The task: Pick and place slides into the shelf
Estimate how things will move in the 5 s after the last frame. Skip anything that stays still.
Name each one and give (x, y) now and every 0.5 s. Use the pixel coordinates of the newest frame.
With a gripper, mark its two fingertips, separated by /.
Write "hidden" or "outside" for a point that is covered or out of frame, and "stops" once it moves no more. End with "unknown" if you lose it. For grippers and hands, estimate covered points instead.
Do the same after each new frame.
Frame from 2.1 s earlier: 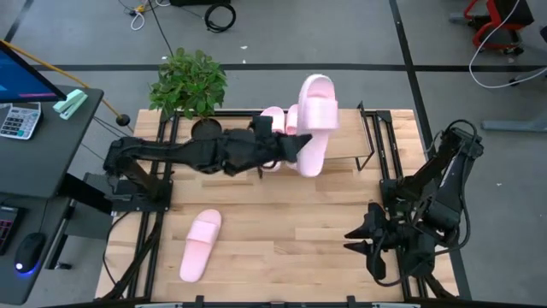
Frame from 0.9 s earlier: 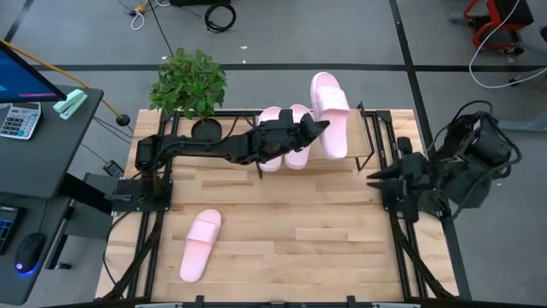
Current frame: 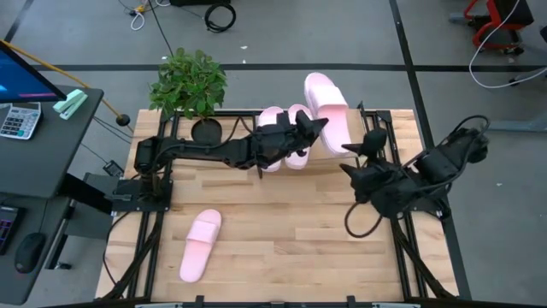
pink slide sandal: (328, 112) (328, 110) (330, 110) (339, 99) (350, 99) (350, 116) (351, 122) (351, 128) stops
robot's left gripper: (325, 123)/(326, 119) (327, 120)/(327, 117) (329, 123)/(331, 118) (333, 126)/(335, 121) (337, 121)/(334, 119) (335, 120)/(330, 119) (328, 110)/(322, 110) (331, 117)/(327, 118) (333, 123)/(331, 124) stops
robot's right gripper: (341, 164)/(343, 145) (338, 151)/(341, 139) (340, 145)/(341, 141) (349, 131)/(350, 127) (357, 127)/(358, 123) (354, 140)/(354, 137) (352, 147)/(353, 144) (353, 148)/(354, 146) (354, 148)/(355, 145) (353, 153)/(354, 148) (351, 154)/(352, 150)

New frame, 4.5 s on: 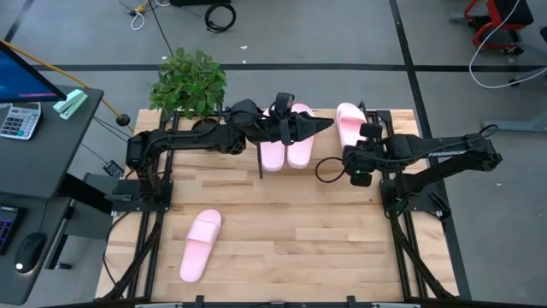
robot's left gripper: (333, 121)/(331, 122) (333, 122)/(331, 124) (333, 125)/(331, 127) (333, 125)/(331, 127) (333, 124)/(331, 126) (333, 124)/(331, 127) (334, 126)/(333, 129) (330, 155)/(332, 159) (266, 208)/(267, 217) (231, 209)/(230, 218) (216, 208)/(217, 216)
robot's right gripper: (353, 153)/(354, 149) (351, 154)/(352, 151) (352, 159)/(353, 155) (358, 154)/(358, 150) (358, 157)/(359, 151) (357, 160)/(359, 149) (360, 147)/(364, 135) (367, 138)/(372, 126) (364, 150)/(368, 139) (356, 159)/(360, 147) (353, 160)/(358, 149)

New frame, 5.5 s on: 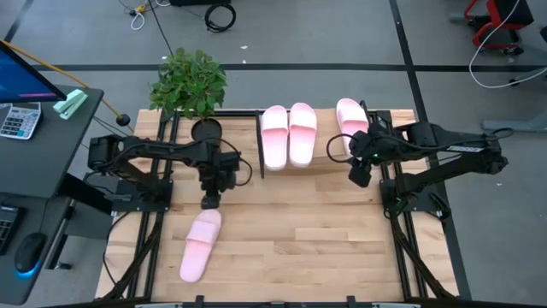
pink slide sandal: (200, 245) (200, 245) (200, 245) (201, 247) (202, 251) (202, 254) (220, 247) (241, 236) (267, 204) (290, 181) (301, 177)
robot's left gripper: (216, 199)/(216, 207) (215, 204)/(214, 210) (219, 203)/(217, 211) (219, 205)/(216, 217) (217, 212)/(215, 223) (214, 219)/(214, 220) (213, 221)/(212, 222) (240, 204)/(240, 205) (261, 167)/(262, 169) (272, 142)/(272, 143) (286, 142)/(286, 144)
robot's right gripper: (347, 162)/(351, 152) (337, 169)/(342, 158) (330, 175)/(334, 165) (329, 179)/(334, 169) (329, 179)/(334, 169) (329, 176)/(334, 166) (336, 176)/(340, 166) (350, 178)/(353, 169) (348, 188)/(351, 180) (341, 215)/(338, 204) (337, 200)/(335, 191)

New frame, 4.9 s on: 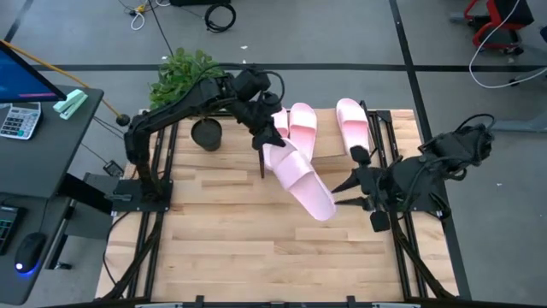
pink slide sandal: (300, 178) (304, 171) (298, 174) (301, 174) (304, 174) (306, 175) (307, 176) (313, 161) (323, 128) (330, 115) (331, 107)
robot's left gripper: (284, 144)/(284, 145) (285, 136)/(285, 137) (279, 139)/(279, 140) (280, 140)/(280, 141) (286, 141)/(287, 141) (287, 140)/(287, 140) (291, 135)/(292, 135) (299, 125)/(300, 126) (298, 103)/(298, 106) (287, 114)/(287, 115) (285, 132)/(284, 133)
robot's right gripper: (335, 206)/(332, 195) (342, 205)/(338, 198) (341, 202)/(334, 195) (340, 212)/(331, 200) (336, 215)/(327, 209) (330, 205)/(326, 201) (328, 204)/(326, 201) (326, 195)/(325, 192) (334, 153)/(333, 149) (337, 129)/(336, 124) (330, 119)/(329, 115)

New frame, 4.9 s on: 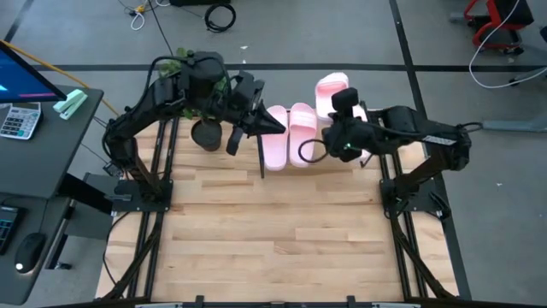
pink slide sandal: (333, 106) (324, 112) (328, 117) (328, 121) (326, 123) (325, 124) (324, 125) stops
robot's left gripper: (285, 129)/(285, 130) (282, 145)/(281, 146) (278, 151)/(277, 152) (277, 151)/(277, 152) (278, 148)/(278, 149) (278, 147)/(278, 148) (279, 146)/(279, 147) stops
robot's right gripper: (332, 119)/(331, 115) (324, 125)/(323, 121) (325, 131)/(324, 127) (327, 135)/(326, 132) (323, 139)/(322, 136) (323, 138)/(321, 135) (323, 144)/(321, 140) (326, 150)/(324, 146) (321, 153)/(320, 149) (323, 163)/(322, 159) (322, 154)/(322, 149)

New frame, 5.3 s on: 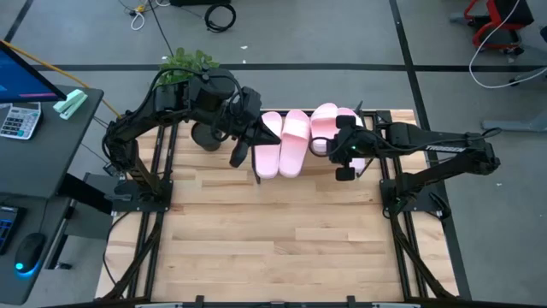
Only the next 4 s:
robot's right gripper: (325, 153)/(325, 148) (319, 149)/(320, 144) (320, 144)/(320, 139) (320, 142)/(321, 138) (321, 141)/(321, 136) (320, 140)/(321, 136) (319, 143)/(320, 139) (322, 153)/(322, 149) (320, 157)/(320, 153)

